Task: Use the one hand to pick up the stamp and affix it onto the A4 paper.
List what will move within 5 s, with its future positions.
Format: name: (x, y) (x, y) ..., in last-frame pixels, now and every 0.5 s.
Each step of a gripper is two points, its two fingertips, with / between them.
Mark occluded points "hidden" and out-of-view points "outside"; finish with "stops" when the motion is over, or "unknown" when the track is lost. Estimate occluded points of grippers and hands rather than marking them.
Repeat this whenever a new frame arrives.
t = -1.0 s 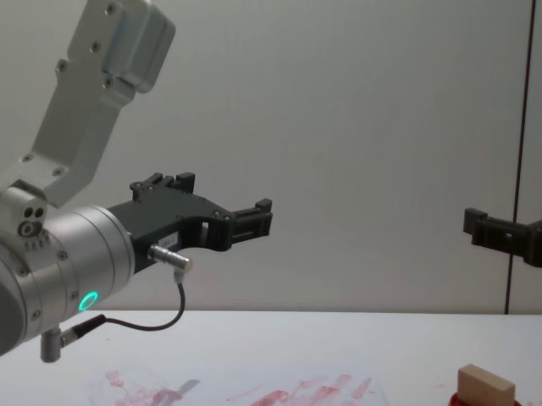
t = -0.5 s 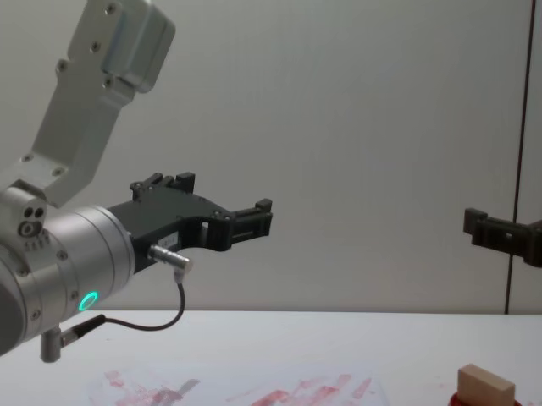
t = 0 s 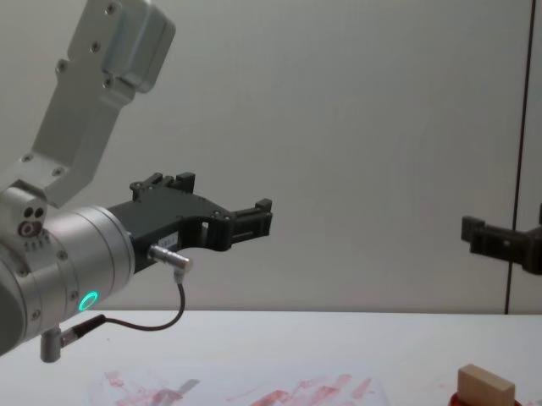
wooden block stamp: (485, 388) (485, 388) (485, 388) (485, 388) (485, 388) (484, 383) (460, 361) (416, 347) (393, 365) (371, 384) (368, 382)
right gripper: (469, 229)/(540, 214) (468, 284)/(537, 259) (469, 345)/(532, 314) (463, 379)/(520, 348) (464, 391)/(505, 368) (475, 388)/(498, 375) (453, 363)/(474, 354) (409, 348)/(430, 338) (387, 368)/(407, 357) (365, 388)/(384, 376) (361, 386)/(381, 375)

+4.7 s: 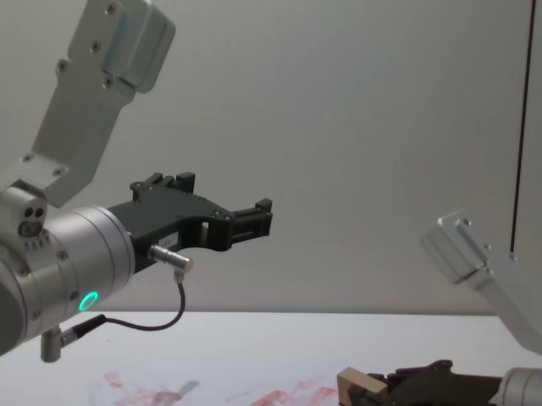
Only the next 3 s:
wooden block stamp: (362, 392) (372, 375) (405, 347) (446, 348) (467, 367) (480, 383) (483, 387)
right gripper: (356, 396)/(375, 384) (365, 379)/(385, 368) (399, 349)/(420, 341) (439, 349)/(460, 341) (459, 369)/(484, 358) (470, 386)/(499, 370) (457, 357)/(508, 335)

